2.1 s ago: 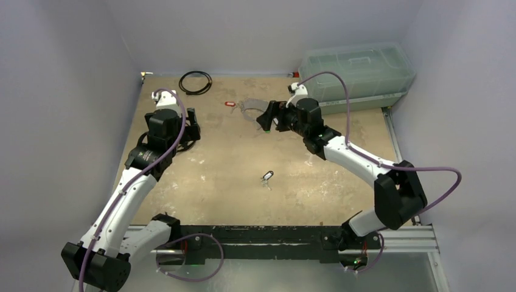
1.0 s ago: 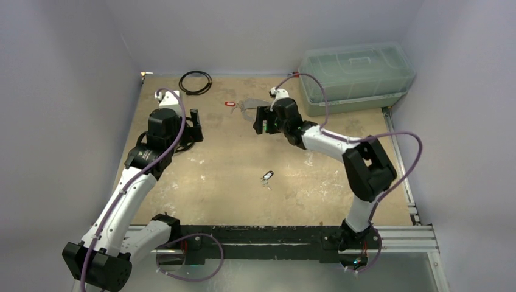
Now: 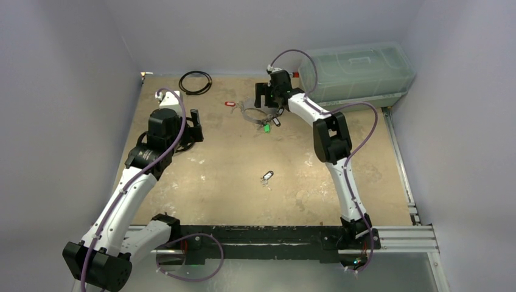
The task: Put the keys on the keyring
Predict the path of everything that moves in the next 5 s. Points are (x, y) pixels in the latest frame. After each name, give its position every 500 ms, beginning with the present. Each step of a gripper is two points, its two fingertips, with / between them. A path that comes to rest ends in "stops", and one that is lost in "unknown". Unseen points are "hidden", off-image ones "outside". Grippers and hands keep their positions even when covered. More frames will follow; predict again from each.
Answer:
large metal keyring with tagged keys: (256, 112) (255, 115) (251, 120) (248, 123) stops
robot's right gripper: (256, 105)/(273, 104) (258, 117)/(273, 116) (252, 129)/(265, 128) (243, 143)/(254, 141) (249, 141)/(265, 137) (252, 128)/(270, 125) (259, 127)/(271, 126) (259, 129)/(267, 129) stops

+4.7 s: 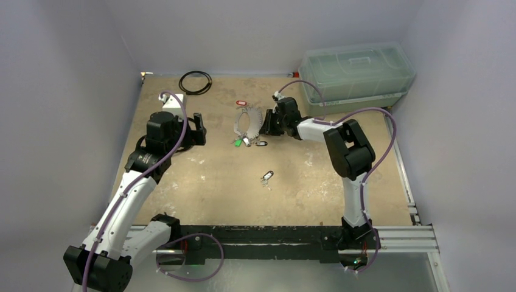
large metal keyring with tagged keys: (248, 123) (248, 123) (248, 123) (252, 126) (259, 127) (258, 127) (247, 137) (241, 154) (240, 162) stops
robot's left gripper: (180, 129)/(205, 130) (180, 129)/(205, 130) (181, 129)/(206, 130) (184, 130)/(208, 131) (187, 128)/(210, 131) (190, 127)/(212, 130) (200, 125)/(218, 131) (221, 134)/(229, 145) (227, 140)/(233, 150) (232, 147)/(237, 157) (234, 149)/(238, 158)
robot's right gripper: (261, 131)/(264, 132) (260, 131)/(263, 131) (262, 132)/(262, 132) (267, 127)/(267, 127) (265, 118)/(265, 118) (259, 111)/(259, 111) (245, 130)/(246, 130) (243, 140)/(243, 140) (242, 146)/(242, 146) (242, 149)/(242, 149) (242, 154)/(242, 154)

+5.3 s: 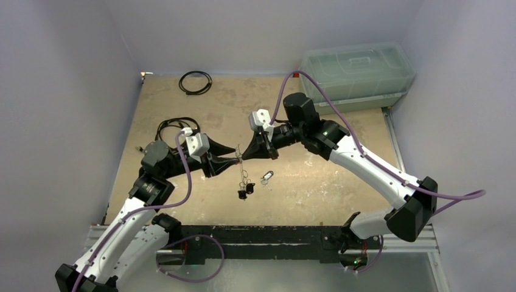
large metal keyring with tagged keys: (242, 168) (242, 166) (243, 168) (238, 167) (237, 164) (231, 159) (227, 158) stops
robot's left gripper: (236, 150)/(239, 159) (237, 153)/(240, 160) (239, 158)/(240, 160) (237, 158)/(237, 160) (234, 155)/(234, 156) (227, 151)/(228, 152) (224, 149)/(225, 150) stops
robot's right gripper: (242, 157)/(242, 157) (242, 159)/(242, 159) (240, 161)/(240, 160) (241, 166)/(237, 148) (250, 143)/(257, 123) (263, 148)/(275, 139) (264, 172)/(274, 166) (263, 181)/(270, 176) (261, 182)/(266, 178) stops

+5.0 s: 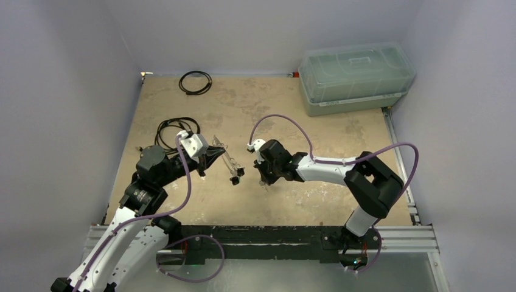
key with black and white tag: (264, 181) (264, 174) (267, 162) (263, 155) (251, 156) (242, 157) (238, 157) (236, 157) (236, 156) (235, 158) (235, 161)
robot's right gripper: (262, 179)/(263, 179) (262, 169)/(263, 169) (267, 160)/(267, 160) (263, 149)/(263, 149) (248, 153)/(248, 153) (240, 155)/(240, 155) (237, 155)/(237, 155) (235, 155)/(235, 155) (236, 154)/(236, 154) (235, 157)/(236, 152) (240, 163)/(243, 146)

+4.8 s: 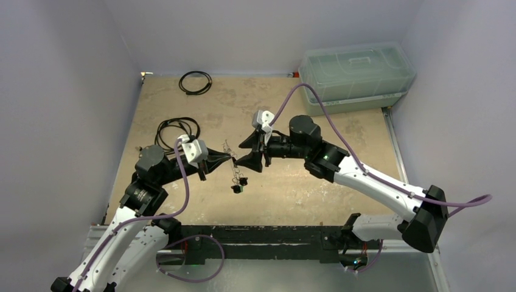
large metal keyring with tagged keys: (233, 164) (233, 165) (234, 167) (233, 168) (238, 161) (246, 163) (248, 164) (249, 166) (252, 167) (248, 169) (245, 170)
key with black and white tag: (235, 161) (235, 162) (235, 164) (234, 164) (239, 159) (246, 159) (249, 159) (251, 161) (253, 162) (250, 163) (247, 163)
robot's left gripper: (230, 154)/(230, 155) (230, 155)/(231, 156) (231, 156)/(231, 157) (231, 156)/(231, 157) (228, 144)/(233, 156) (239, 146)/(241, 156) (244, 150)/(245, 155) (250, 156)/(250, 158) (249, 154)/(249, 155) (244, 155)/(244, 157) (242, 155)/(242, 157)
robot's right gripper: (235, 162)/(239, 147) (241, 164)/(243, 148) (236, 161)/(236, 153) (232, 159)/(232, 159) (236, 154)/(236, 153) (248, 153)/(248, 152) (249, 155)/(249, 155) (250, 159)/(250, 159) (252, 163)/(254, 145) (250, 158)/(251, 146) (246, 162)/(246, 154)

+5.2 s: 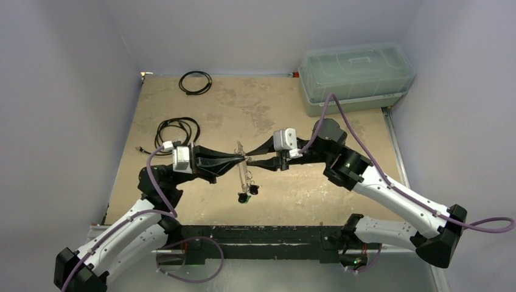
large metal keyring with tagged keys: (244, 170) (243, 167) (241, 162) (243, 155) (249, 155) (251, 163) (252, 167) (248, 168) (248, 169) (251, 169) (253, 170)
key with black and white tag: (246, 164) (246, 162) (246, 155) (250, 150) (251, 153) (251, 160) (252, 164) (249, 167) stops
robot's left gripper: (243, 155)/(244, 156) (243, 151)/(244, 154) (218, 117)/(231, 136) (236, 128)/(246, 150) (243, 140)/(248, 153) (246, 143)/(249, 158) (250, 155)/(250, 160) (246, 159)/(246, 161) stops
robot's right gripper: (246, 163)/(245, 155) (244, 158)/(244, 158) (244, 143)/(244, 143) (248, 138)/(249, 138) (251, 146)/(251, 146) (249, 155)/(249, 155) (249, 158)/(249, 158) (249, 160)/(249, 159) (255, 164)/(256, 149) (246, 167)/(246, 157) (243, 164)/(243, 161)

